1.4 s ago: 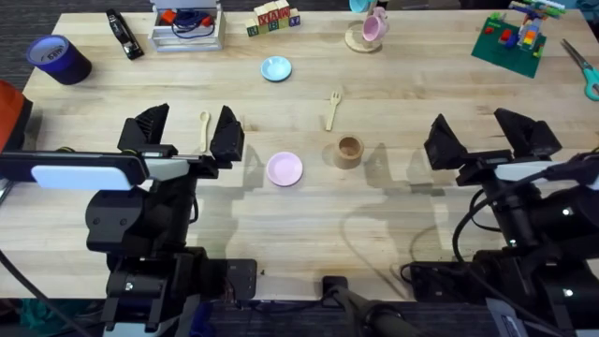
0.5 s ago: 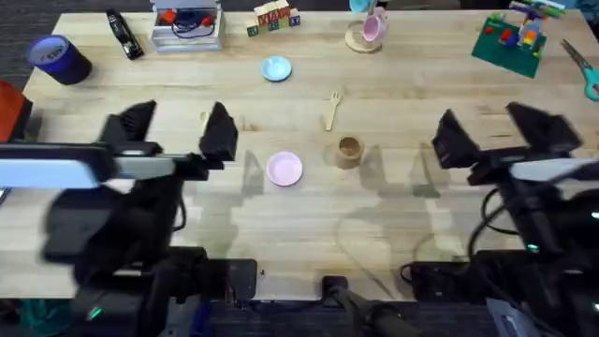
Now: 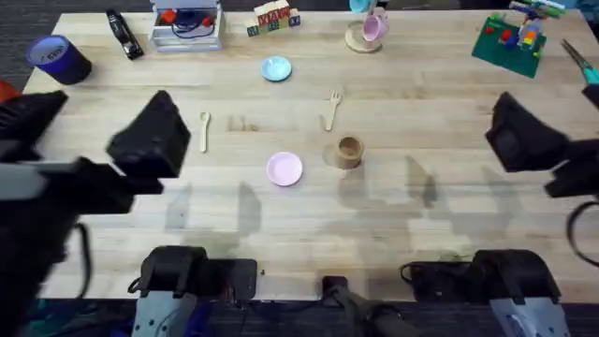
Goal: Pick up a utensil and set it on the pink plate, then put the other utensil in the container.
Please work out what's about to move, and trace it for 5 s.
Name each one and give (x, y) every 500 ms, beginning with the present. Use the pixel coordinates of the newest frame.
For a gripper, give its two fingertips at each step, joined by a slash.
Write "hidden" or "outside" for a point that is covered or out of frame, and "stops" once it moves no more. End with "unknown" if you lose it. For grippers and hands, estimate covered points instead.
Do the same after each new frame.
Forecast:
wooden spoon: (204, 131) (204, 131) (204, 131) (204, 131) (204, 131) (204, 131) (204, 131) (204, 131) (201, 133) (203, 133) (228, 131)
robot's left gripper: (63, 93)/(154, 91) (65, 74)/(154, 69) (85, 54)/(167, 46) (112, 77)/(183, 75) (149, 109)/(201, 107) (173, 116)/(215, 114) (183, 122)/(221, 120) (187, 123)/(222, 121) (206, 122)/(207, 122) (198, 114)/(198, 114) (235, 120)/(235, 120)
robot's right gripper: (509, 94)/(587, 88) (525, 71)/outside (511, 67)/(586, 64) stops

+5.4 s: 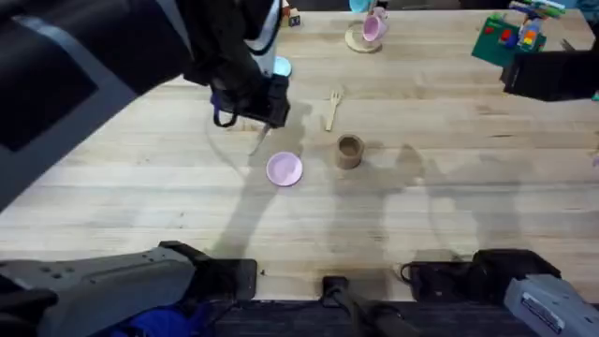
wooden spoon: (264, 133) (274, 146) (282, 164) (282, 170) (284, 173) stops
robot's left gripper: (270, 120)/(270, 120) (279, 134)/(280, 134) (287, 153)/(288, 153) (286, 160)/(287, 160) (280, 161)/(292, 163) (278, 152)/(298, 156) (265, 104)/(311, 120) (218, 60)/(277, 82) (184, 58)/(250, 85) (168, 49)/(240, 79) (168, 50)/(240, 81)
robot's right gripper: (511, 68)/(586, 64) (511, 68)/(586, 64) (511, 68)/(586, 64) (511, 68)/(586, 64) (511, 68)/(586, 64) (511, 68)/(586, 64) (511, 68)/(586, 64) (511, 68)/(586, 64) (512, 65)/(584, 67) (452, 66)/(507, 80) (387, 63)/(436, 79)

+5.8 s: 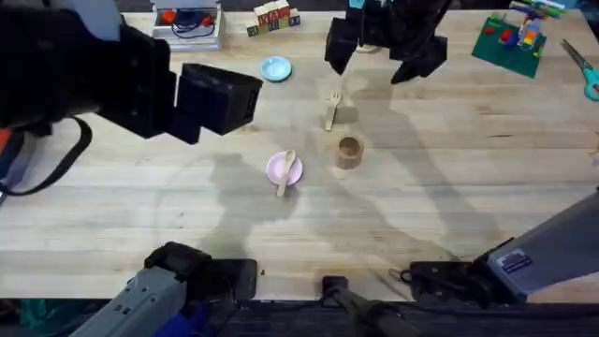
wooden fork: (333, 110) (333, 110) (333, 110) (333, 110) (333, 110) (334, 111) (339, 111) (349, 112) (366, 91) (387, 84) (409, 78)
robot's left gripper: (168, 50)/(240, 81) (168, 50)/(240, 81) (168, 50)/(240, 81) (168, 50)/(240, 81) (168, 50)/(240, 81) (168, 50)/(240, 81) (168, 51)/(240, 81) (168, 51)/(240, 82) (168, 66)/(239, 97) (205, 97)/(265, 133) (222, 103)/(278, 143)
robot's right gripper: (343, 69)/(391, 78) (340, 72)/(386, 83) (325, 84)/(367, 94) (322, 101)/(360, 109) (321, 104)/(358, 112) (325, 105)/(354, 111) (341, 109)/(341, 109) (350, 110)/(350, 110) (367, 83)/(367, 83) (393, 59)/(394, 59) (401, 63)/(401, 63)

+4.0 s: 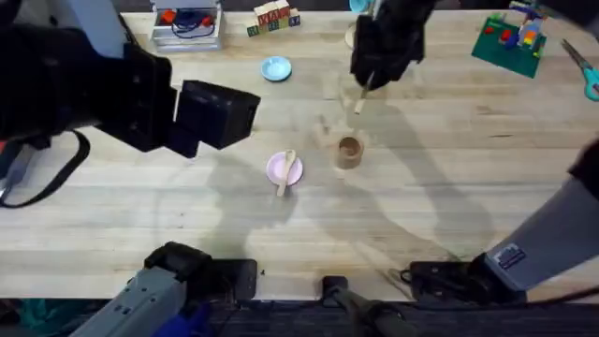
wooden fork: (366, 91) (387, 84) (409, 78) (449, 86) (469, 82) (485, 74) (502, 66) (484, 55) (447, 69) (407, 90) (374, 106)
robot's left gripper: (168, 66)/(239, 97) (205, 97)/(265, 133) (222, 103)/(278, 143) stops
robot's right gripper: (367, 83)/(367, 83) (393, 59)/(394, 59) (401, 63)/(401, 63) (445, 78)/(446, 77) (471, 73)/(471, 73) (482, 67)/(482, 67) (509, 75)/(509, 74) (487, 49)/(487, 49) (457, 57)/(457, 57) (414, 84)/(414, 84) (377, 102)/(377, 102)

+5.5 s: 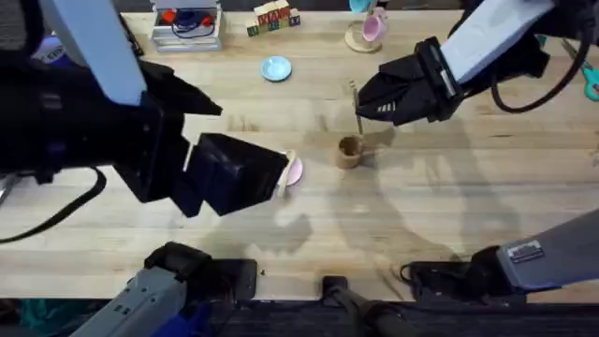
wooden fork: (357, 109) (354, 106) (349, 114) (344, 121) (339, 129) (337, 141) stops
robot's right gripper: (359, 107)/(359, 106) (356, 105)/(356, 105) (348, 112)/(348, 112) (345, 120)/(345, 120) (340, 128)/(340, 128) (341, 136)/(335, 122) (342, 135)/(334, 115) (350, 119)/(339, 97) (363, 96)/(352, 83) (395, 97)/(399, 79) (447, 101)/(473, 71)

